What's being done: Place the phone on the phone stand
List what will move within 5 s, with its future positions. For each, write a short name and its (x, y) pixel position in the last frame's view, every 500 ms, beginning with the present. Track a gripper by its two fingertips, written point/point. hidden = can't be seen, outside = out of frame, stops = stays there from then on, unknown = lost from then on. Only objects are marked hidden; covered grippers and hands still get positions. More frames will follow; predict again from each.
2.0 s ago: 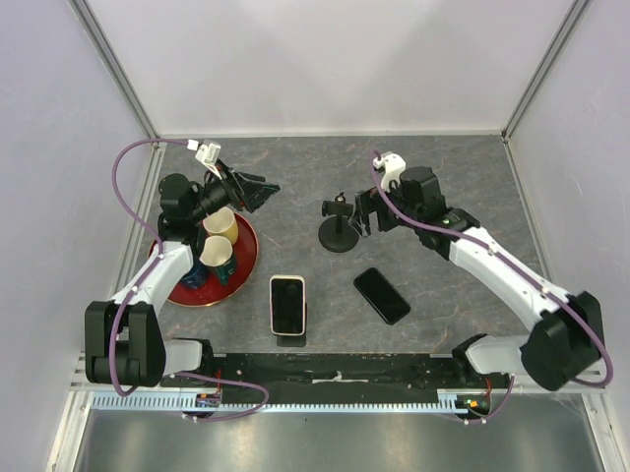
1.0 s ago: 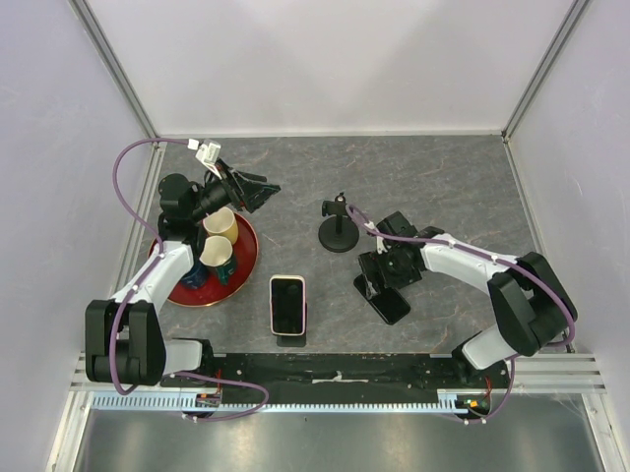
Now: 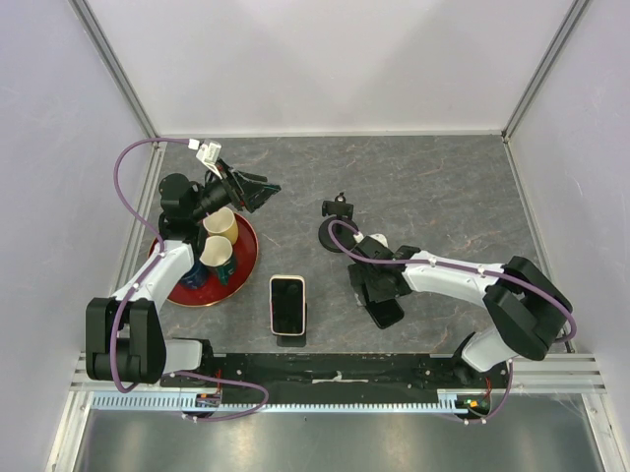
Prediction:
black smartphone: (379, 298) (379, 298) (376, 273) (395, 215) (404, 195) (382, 201) (373, 220) (366, 227) (362, 226) (362, 231) (346, 212)
robot's left gripper: (267, 178)/(278, 185) (267, 178)/(278, 185) (274, 179)/(284, 186) (337, 190)/(348, 206) (361, 199)/(371, 220) (358, 204)/(367, 227) (329, 176)/(342, 197) (349, 199)/(353, 218) (357, 207)/(359, 220) (360, 218)/(360, 218) (334, 201)/(334, 201)
robot's right gripper: (363, 302)/(393, 294) (366, 300)/(393, 295) (363, 271)/(390, 271) (383, 210)/(411, 217) (391, 189)/(419, 200) (366, 201)/(398, 198) (367, 231)/(395, 212) (358, 242)/(382, 219) (355, 240)/(379, 217) (359, 225)/(377, 211) (359, 232)/(392, 213)

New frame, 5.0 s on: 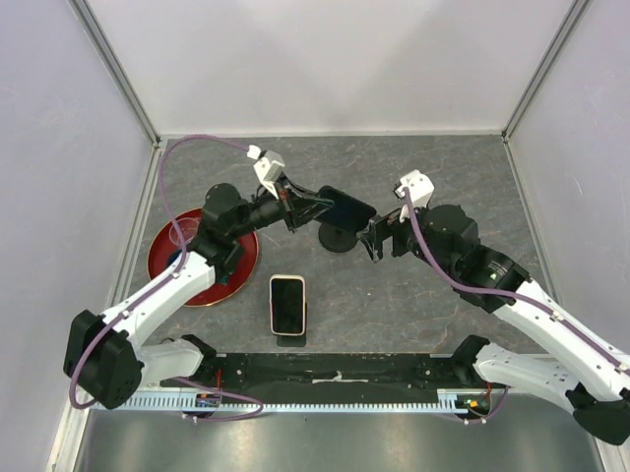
black smartphone: (345, 209) (345, 199) (348, 202) (346, 212) (356, 228) (347, 239) (338, 250) (335, 240) (337, 233) (338, 232) (358, 244)
robot's left gripper: (332, 199)/(332, 199) (324, 186)/(325, 186) (331, 190)/(331, 190) (332, 186)/(333, 194) (308, 185)/(317, 202) (336, 226)/(332, 245) (342, 244)/(337, 254) (341, 239)/(341, 239) (342, 229)/(342, 229) (342, 227)/(342, 228) (339, 200)/(342, 212)
robot's right gripper: (359, 233)/(390, 214) (355, 219)/(375, 207) (359, 206)/(363, 199) (360, 209)/(360, 207) (364, 221)/(365, 219) (353, 246)/(354, 244) (345, 243)/(346, 241) (343, 240)/(355, 223) (349, 232)/(355, 222) (347, 224)/(350, 217) (362, 232)/(364, 230)

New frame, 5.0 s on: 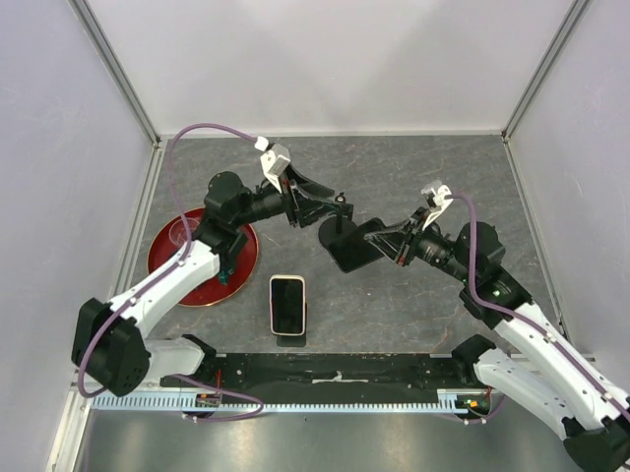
black smartphone: (360, 245) (392, 242) (396, 245) (395, 245) (392, 244) (379, 238) (357, 238) (333, 239) stops
black round-base phone stand: (339, 225) (339, 225) (339, 225) (339, 225) (339, 225) (339, 227) (338, 237) (340, 255) stops
robot's left gripper: (335, 192)/(340, 203) (319, 188)/(330, 196) (325, 194)/(336, 203) (324, 197)/(335, 207) (327, 204)/(335, 212) (328, 206)/(332, 209) (326, 223)/(328, 227) (332, 235)/(333, 239) stops
robot's right gripper: (367, 233)/(369, 231) (400, 231)/(403, 230) (399, 233)/(402, 232) (398, 233)/(401, 232) (395, 232)/(398, 231) (385, 231)/(387, 229) (347, 233)/(349, 231) (326, 234)/(327, 231) stops

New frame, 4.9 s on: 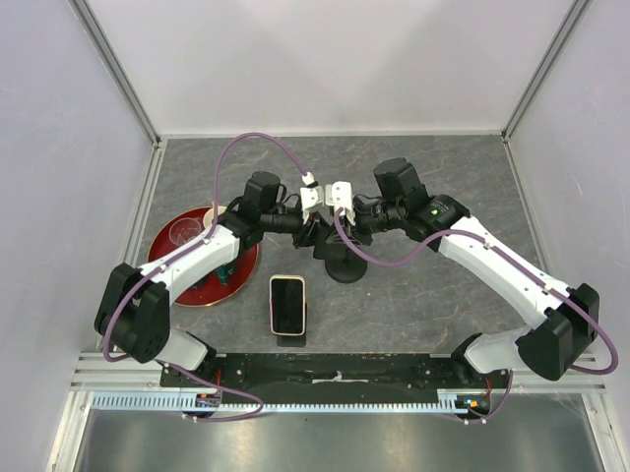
black smartphone: (332, 241) (329, 242) (332, 241) (337, 235) (334, 227) (332, 223) (373, 210) (382, 214) (381, 214) (374, 216) (354, 228)
black round-base phone stand: (344, 256) (345, 257) (344, 255) (341, 250) (339, 245) (337, 244) (378, 231) (382, 233) (382, 233) (377, 233) (353, 247)
robot's left gripper: (334, 233)/(335, 238) (334, 234)/(334, 239) (333, 233)/(334, 238) (328, 221)/(330, 224) (322, 215)/(323, 216) (319, 217)/(319, 217) (309, 203)/(309, 203) (312, 210)/(312, 210) (319, 210)/(319, 210) (323, 211)/(325, 215) (323, 214)/(326, 231)
robot's right gripper: (329, 237)/(329, 233) (320, 239)/(320, 236) (328, 238)/(328, 235) (341, 228)/(343, 226) (343, 219)/(346, 218) (340, 216)/(343, 215) (373, 201)/(376, 200) (392, 227)/(412, 221) (379, 233)/(400, 223) (378, 230)/(384, 225) (357, 244)/(361, 238)

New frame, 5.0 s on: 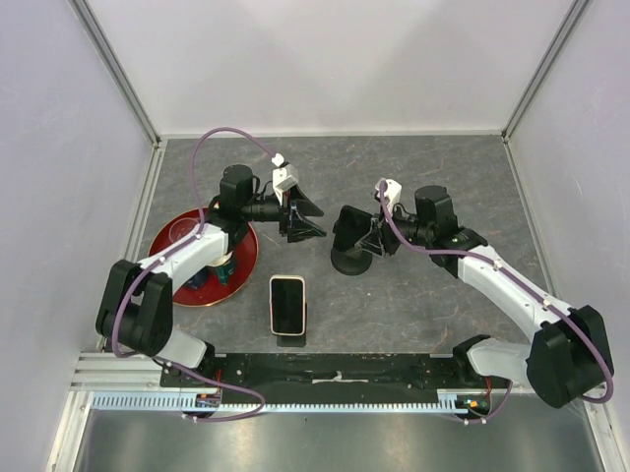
black smartphone: (352, 229) (349, 230) (348, 230) (348, 225) (352, 216) (350, 218) (352, 224) (355, 247) (350, 303) (345, 304) (348, 308)
black round-base phone stand: (350, 248) (348, 249) (345, 248) (345, 244) (353, 236) (354, 237) (355, 243) (356, 266) (347, 318) stops
robot's left gripper: (324, 215)/(326, 232) (334, 218)/(334, 232) (336, 225)/(336, 228) (334, 218)/(335, 221) (325, 215)/(325, 216) (315, 212)/(317, 215) (315, 211)/(316, 215) (312, 208)/(314, 212) (311, 208)/(313, 215) (310, 206)/(314, 217) (306, 200)/(313, 218)
robot's right gripper: (357, 244)/(360, 238) (354, 245)/(357, 239) (352, 245)/(355, 239) (351, 239)/(358, 235) (353, 232)/(361, 229) (349, 219)/(368, 208) (351, 211)/(353, 209) (357, 241)/(359, 239) (346, 295)/(346, 291) (340, 298)/(339, 294) (339, 304)/(342, 270)

